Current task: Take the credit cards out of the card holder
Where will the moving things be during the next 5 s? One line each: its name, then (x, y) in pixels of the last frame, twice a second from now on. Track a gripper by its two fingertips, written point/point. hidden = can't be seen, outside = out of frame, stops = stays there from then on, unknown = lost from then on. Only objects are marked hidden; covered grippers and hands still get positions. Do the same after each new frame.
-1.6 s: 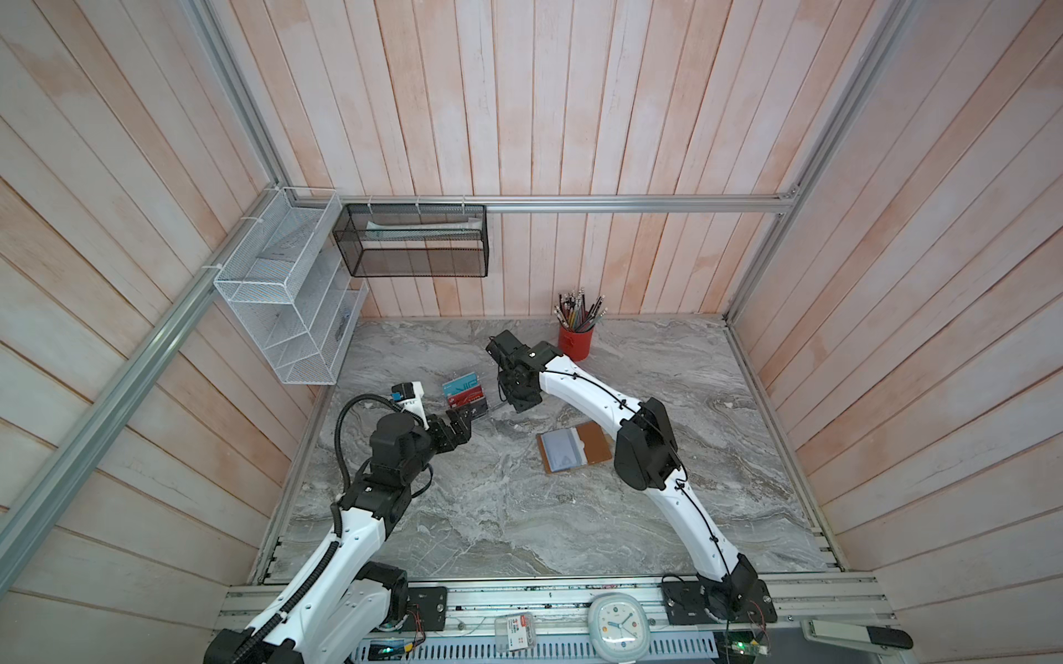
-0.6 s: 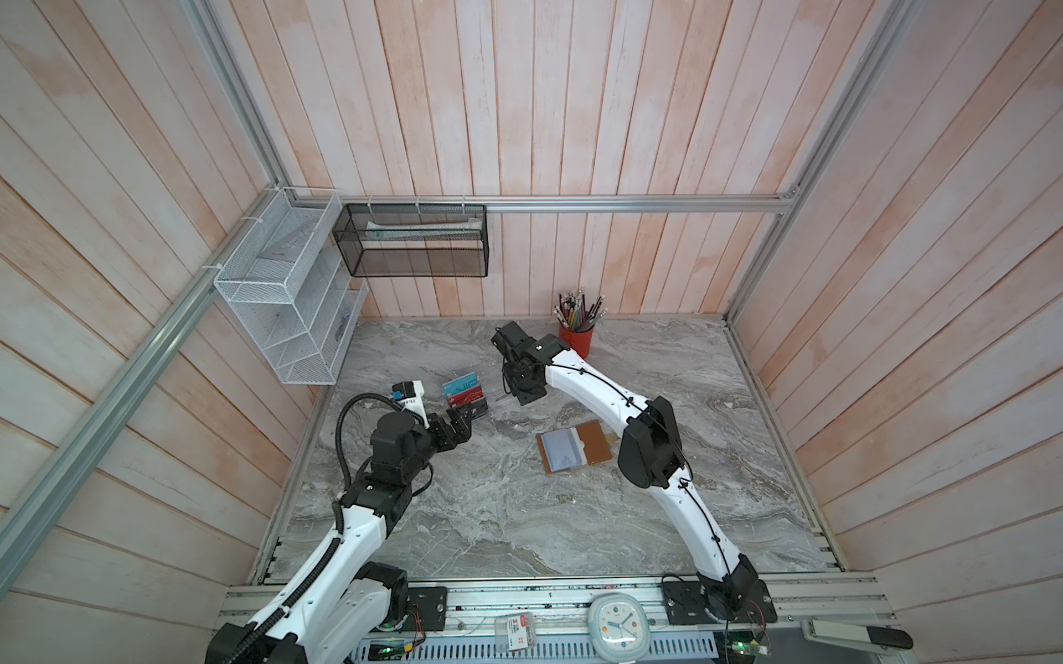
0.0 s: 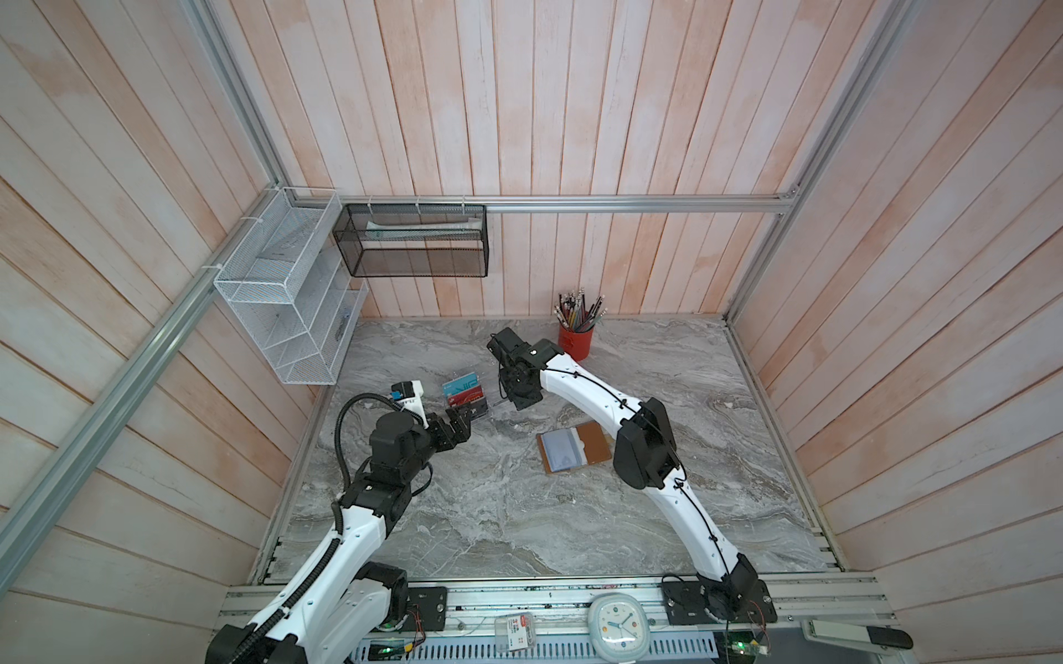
robot's left gripper: (437, 415)/(470, 405) (437, 415)/(470, 405) (437, 414)/(470, 405) (437, 414)/(470, 405) (437, 415)/(470, 405) (436, 418)/(470, 409) (435, 409)/(469, 399) (451, 413)/(479, 404) (448, 429)/(471, 414) (444, 434)/(466, 417) (445, 439)/(467, 421)
robot's right gripper: (514, 395)/(514, 395) (513, 396)/(513, 396) (512, 397)/(512, 398) (510, 396)/(512, 399) (511, 400)/(514, 405) (509, 388)/(513, 395) (506, 381)/(535, 406) (489, 407)/(517, 417) (484, 394)/(507, 404) (478, 386)/(501, 396) (483, 384)/(505, 396)

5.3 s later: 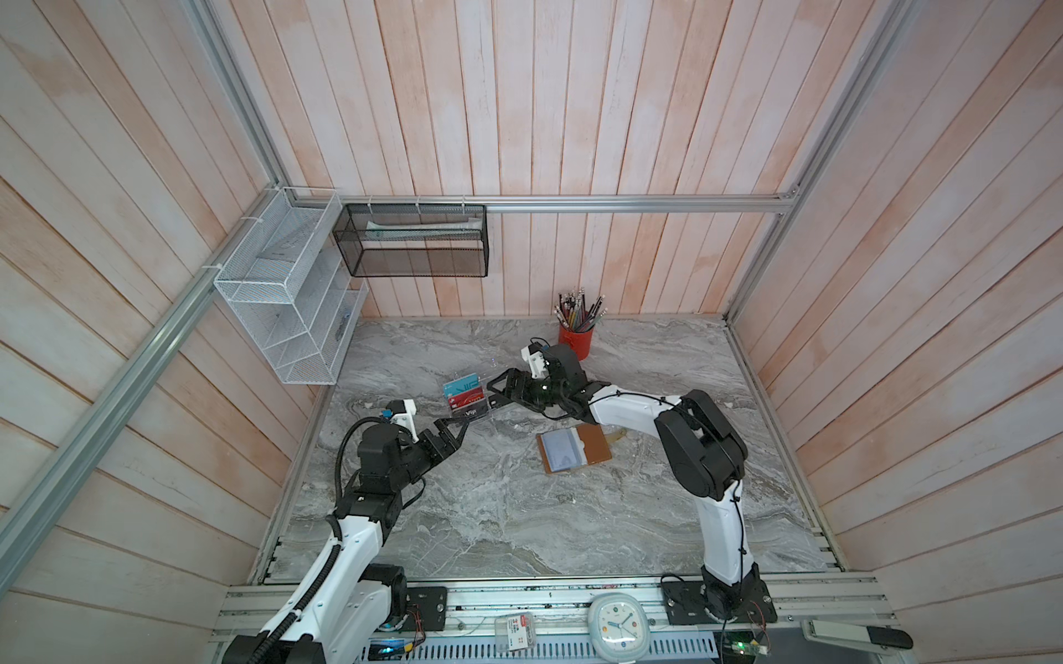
robot's left gripper: (445, 438)/(467, 420) (444, 434)/(467, 415) (436, 432)/(458, 409) (432, 428)/(454, 406) (431, 428)/(453, 406) (429, 429)/(451, 408) (477, 427)/(500, 413) (520, 438)/(546, 425) (534, 429)/(558, 413) (540, 432)/(564, 412) (541, 439)/(563, 417)
robot's right gripper: (487, 386)/(509, 397) (513, 369)/(538, 375) (514, 382)/(539, 385) (504, 388)/(527, 390) (492, 395)/(515, 396) (492, 406)/(516, 407) (552, 412)/(580, 412) (575, 435)/(599, 439) (577, 446)/(597, 452) stops

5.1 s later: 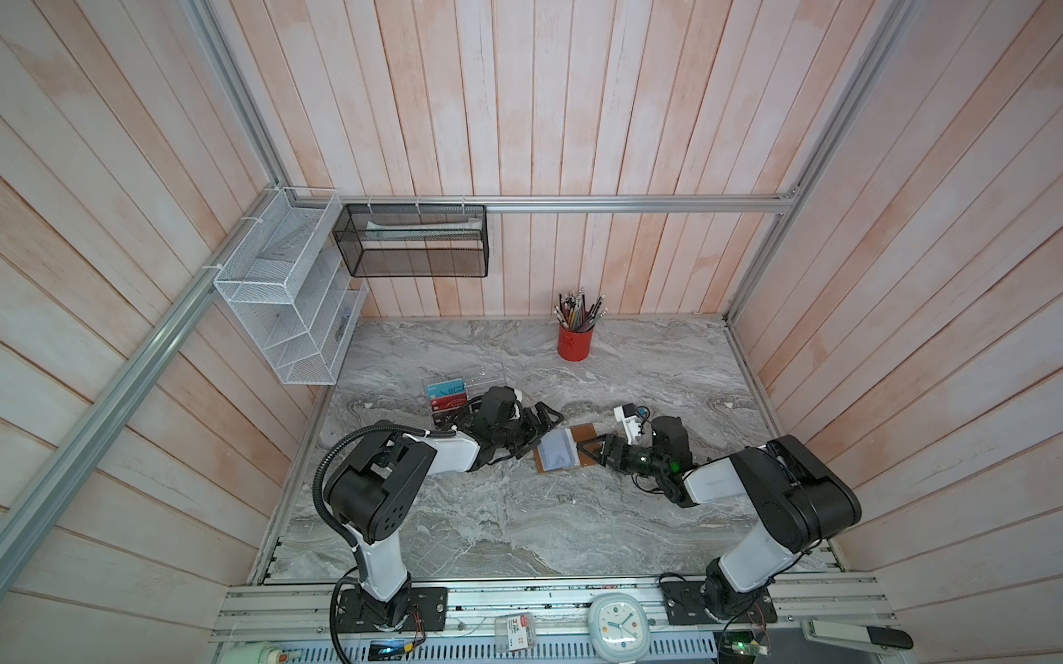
robot's left gripper: (540, 439)/(563, 418) (544, 439)/(566, 417) (549, 438)/(569, 415) (564, 432)/(583, 409) (574, 438)/(593, 414) (578, 440)/(597, 416) (548, 422)/(565, 398) (544, 441)/(562, 418) (543, 446)/(562, 423) stops
robot's right gripper: (578, 446)/(593, 454) (578, 446)/(593, 453) (578, 446)/(592, 454) (580, 453)/(592, 461) (586, 456)/(598, 461) (592, 457)/(607, 460) (587, 459)/(602, 464) (572, 441)/(581, 445) (566, 444)/(573, 448) (562, 445)/(567, 448) (560, 443)/(564, 445)

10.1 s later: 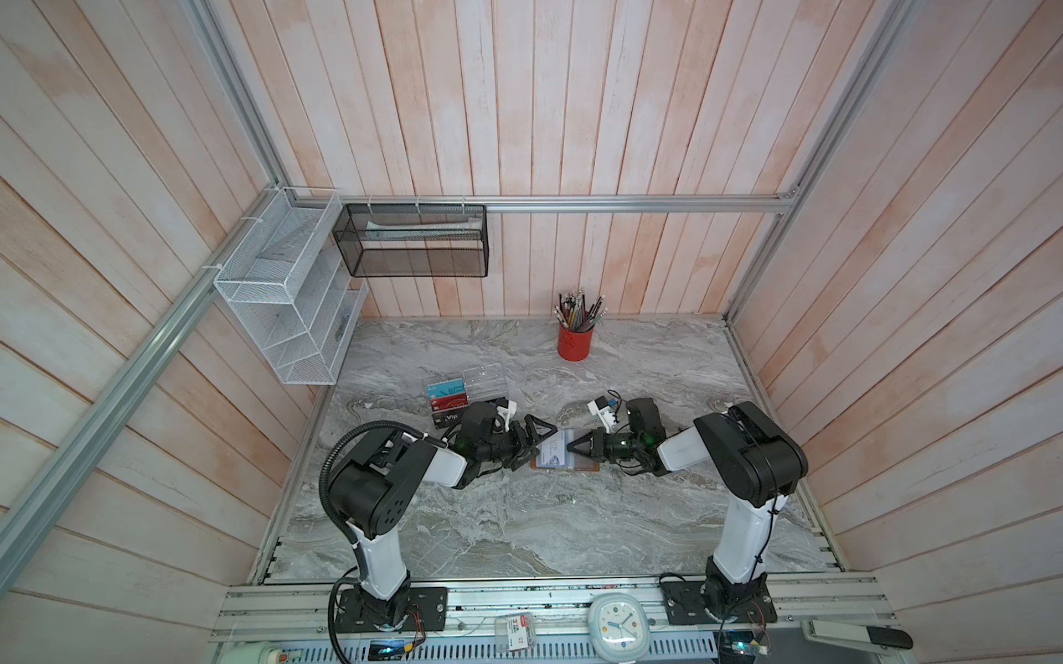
white credit card: (551, 448) (551, 448) (551, 448) (551, 448) (551, 448) (551, 447) (551, 447) (553, 447) (557, 445) (565, 444) (572, 440)

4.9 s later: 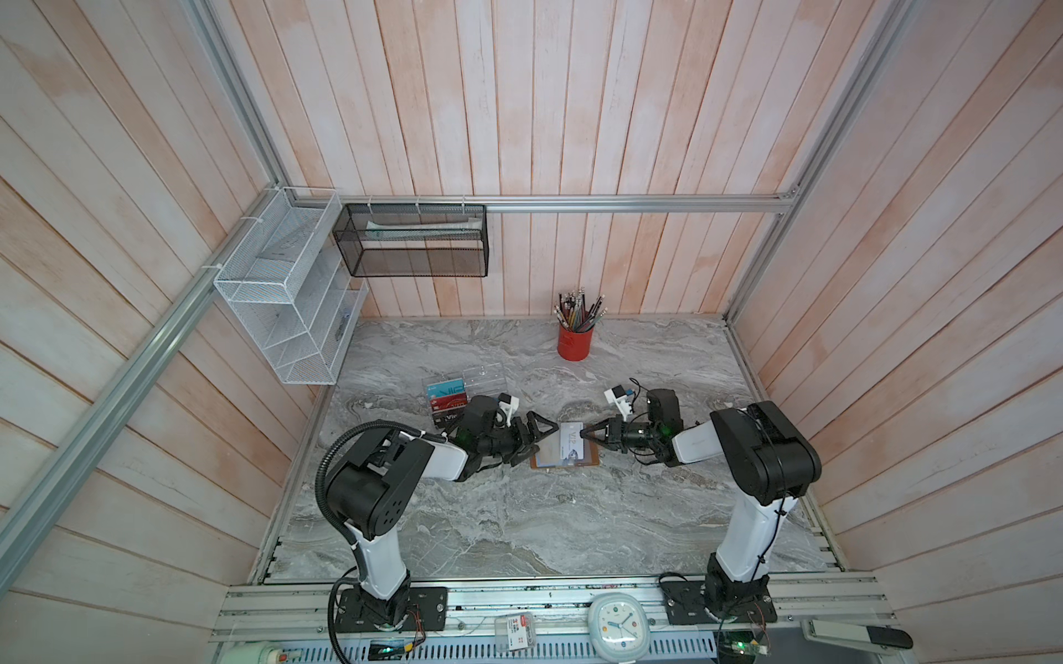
white credit card: (571, 442) (573, 432) (569, 427) (561, 417) (559, 414) (559, 413) (558, 412) (550, 393) (538, 375) (531, 370) (530, 370)
robot's left gripper: (539, 448)/(557, 428) (536, 447)/(556, 429) (548, 428)/(565, 417) (555, 419)/(567, 414) (555, 425)/(563, 422) (557, 425)/(560, 424) (558, 424)/(559, 424) (550, 390)/(550, 390) (544, 383)/(544, 382) (537, 377)/(538, 377) (537, 378)/(537, 377)
robot's right gripper: (581, 434)/(581, 434) (582, 425)/(583, 425) (579, 417)/(579, 418) (569, 408)/(569, 409) (565, 407)/(565, 407) (565, 408)/(565, 408) (564, 405)/(566, 408) (579, 391)/(585, 401) (566, 379)/(568, 384) (553, 371)/(553, 374) (542, 374)/(542, 374)

